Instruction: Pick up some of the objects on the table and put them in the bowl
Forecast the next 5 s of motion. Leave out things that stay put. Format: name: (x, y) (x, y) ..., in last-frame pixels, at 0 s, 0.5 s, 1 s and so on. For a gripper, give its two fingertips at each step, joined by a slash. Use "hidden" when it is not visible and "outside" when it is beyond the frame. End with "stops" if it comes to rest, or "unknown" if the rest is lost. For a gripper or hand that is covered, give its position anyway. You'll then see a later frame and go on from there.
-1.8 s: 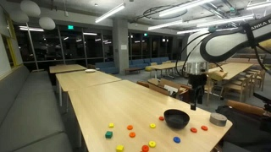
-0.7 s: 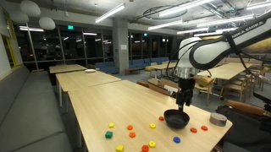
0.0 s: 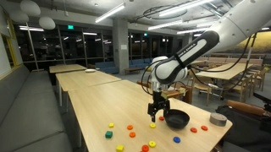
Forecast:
gripper: (165, 117)/(154, 122) (155, 122)/(142, 125) (152, 126)/(138, 127) (148, 124)/(135, 126) (142, 126)/(129, 128) (139, 130)/(125, 133) (137, 133)/(123, 135) (136, 134)/(123, 137) (138, 133)/(124, 135) (135, 134)/(127, 136) (135, 134)/(129, 135)

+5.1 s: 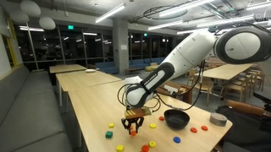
orange ring: (133, 133) (147, 119) (168, 117) (177, 113) (178, 116) (178, 119) stops
gripper: (136, 132)/(130, 133) (150, 118)/(144, 119) (171, 117)/(165, 117) (181, 113)/(175, 113) (184, 114)/(175, 113) (177, 110)/(164, 109) (157, 107)/(144, 107) (143, 111)/(131, 113) (137, 116)/(126, 118) (135, 120)/(123, 122) (135, 125)/(124, 129)

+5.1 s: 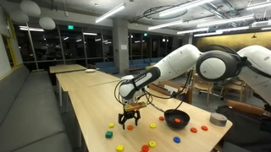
orange ring: (130, 127) (130, 127) (131, 127) (131, 127) (132, 126) (136, 123) (143, 113) (158, 112) (170, 115) (175, 119) (178, 122)
gripper: (136, 125)/(125, 129) (139, 123)/(128, 127) (138, 125)/(127, 129) (137, 126)/(126, 130) (136, 125)/(130, 128) (138, 123)/(133, 125) (146, 112)/(140, 113) (161, 113)/(155, 113) (174, 114)/(168, 114) (179, 114)/(172, 113) (178, 115)/(165, 114)

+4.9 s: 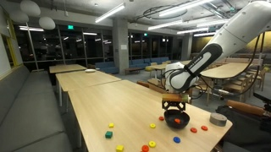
yellow ring: (152, 125) (152, 125) (152, 125) (152, 125) (152, 125) (152, 125) (152, 125) (152, 125) (152, 125) (153, 125) (155, 116)
gripper: (180, 115)/(168, 114) (167, 116)/(154, 115) (160, 117)/(147, 117) (160, 119)/(148, 119) (159, 120)/(147, 120) (160, 121)/(148, 122) (158, 124)/(146, 125) (159, 125)/(147, 127) (156, 126)/(149, 127) (155, 125)/(150, 126) (157, 116)/(152, 116)

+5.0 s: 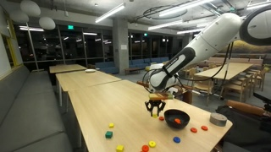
yellow ring: (155, 116) (165, 117) (174, 118) (178, 121) hidden hidden hidden hidden hidden hidden hidden
gripper: (157, 116)/(152, 116) (172, 115)/(166, 115) (178, 117)/(171, 118) (182, 116)/(174, 117) (178, 115)/(164, 116) (159, 119)/(145, 122) (152, 131)/(139, 137) (151, 137)/(137, 141) (154, 145)/(139, 144) (155, 148)/(140, 143) (160, 148)/(146, 140)

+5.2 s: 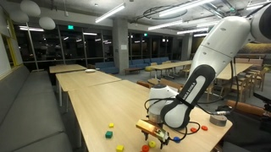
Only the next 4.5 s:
yellow ring: (152, 144) (152, 144) (152, 144) (154, 145) (157, 137) (163, 127) (174, 115) (180, 112) (181, 115) (181, 120)
gripper: (161, 147)/(147, 140) (161, 148)/(147, 141) (161, 148)/(148, 141) (158, 146)/(151, 143) (159, 141)/(152, 139) (166, 127)/(160, 125) (177, 116)/(171, 114) (184, 112)/(178, 110) (187, 114)/(177, 111) (190, 117)/(178, 112)

